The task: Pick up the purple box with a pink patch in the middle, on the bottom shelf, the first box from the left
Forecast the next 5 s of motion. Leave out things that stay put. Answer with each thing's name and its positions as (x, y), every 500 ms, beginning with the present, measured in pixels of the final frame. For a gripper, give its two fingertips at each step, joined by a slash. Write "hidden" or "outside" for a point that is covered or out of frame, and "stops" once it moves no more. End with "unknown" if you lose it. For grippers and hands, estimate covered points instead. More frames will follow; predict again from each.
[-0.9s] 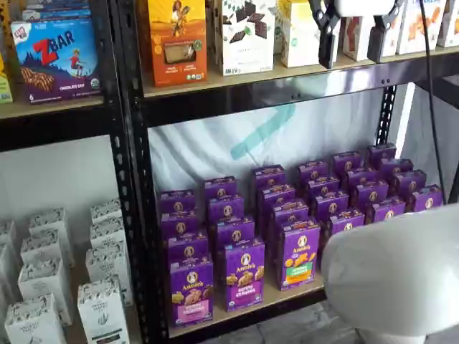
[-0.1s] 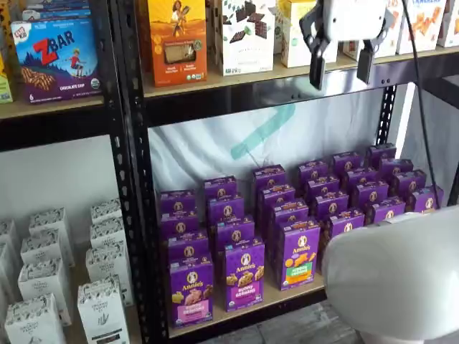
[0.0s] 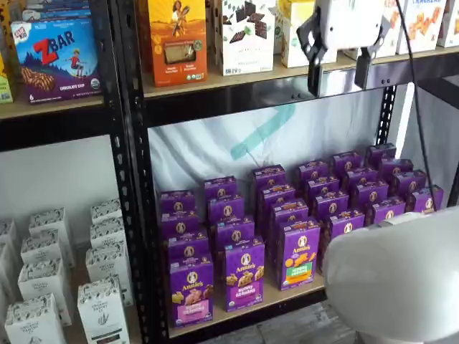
black two-finger gripper: (314, 96)/(361, 89) (299, 139)/(344, 133) (285, 175)/(326, 170) (268, 205)/(308, 201) (255, 235)/(292, 229) (246, 256)/(283, 248) (232, 269)/(270, 261) (223, 268)/(258, 259) (217, 265)/(250, 257) (210, 262)/(242, 254) (202, 259)/(234, 251)

